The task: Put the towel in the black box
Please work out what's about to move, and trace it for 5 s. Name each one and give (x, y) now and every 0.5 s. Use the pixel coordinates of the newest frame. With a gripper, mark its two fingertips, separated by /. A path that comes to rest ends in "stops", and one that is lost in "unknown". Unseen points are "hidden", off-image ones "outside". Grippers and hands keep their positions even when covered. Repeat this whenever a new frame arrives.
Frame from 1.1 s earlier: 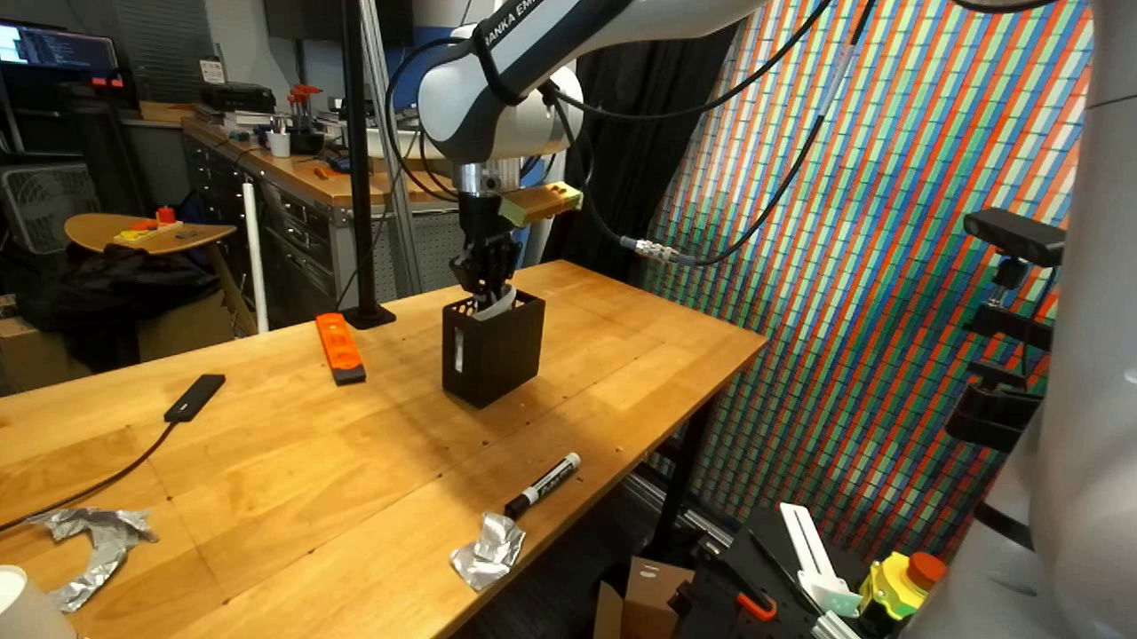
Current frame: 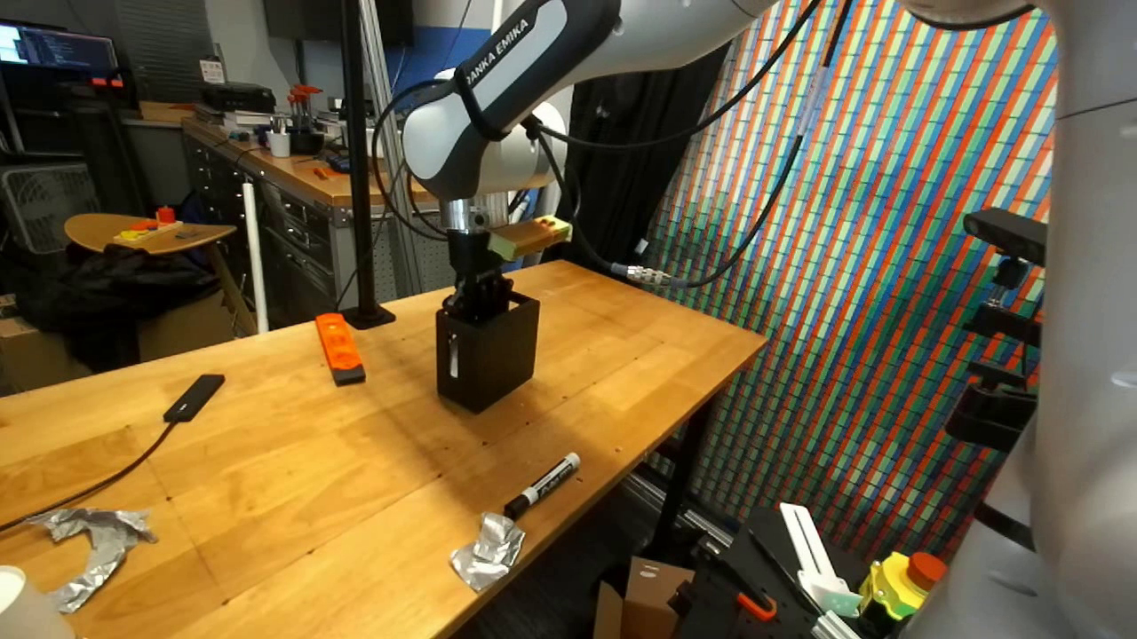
light grey towel: (480, 350) (479, 351) (479, 342) (477, 333) stops
gripper: (487, 347)/(485, 348) (488, 352)/(481, 355) (496, 327)/(470, 337) (478, 314)/(474, 316) (474, 312)/(468, 314) (477, 305)/(463, 310) (472, 308)/(470, 309) (482, 301)/(464, 309) (491, 277)/(470, 285) (482, 275)/(481, 275) (486, 292)/(486, 292)

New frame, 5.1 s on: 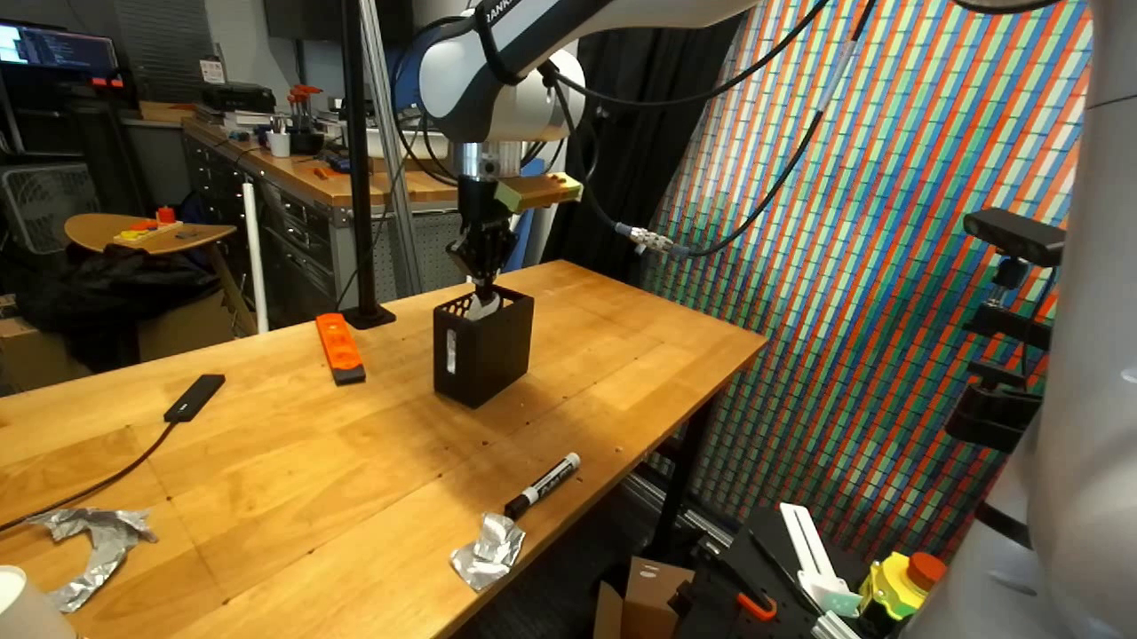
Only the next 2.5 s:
light grey towel: (476, 327) (475, 340) (476, 351) (476, 349) (476, 344) (476, 339)
gripper: (486, 298)/(485, 298) (487, 340)/(487, 341) (487, 350)/(486, 350) (486, 341)/(485, 342) (484, 287)/(483, 287) (486, 249)/(484, 249)

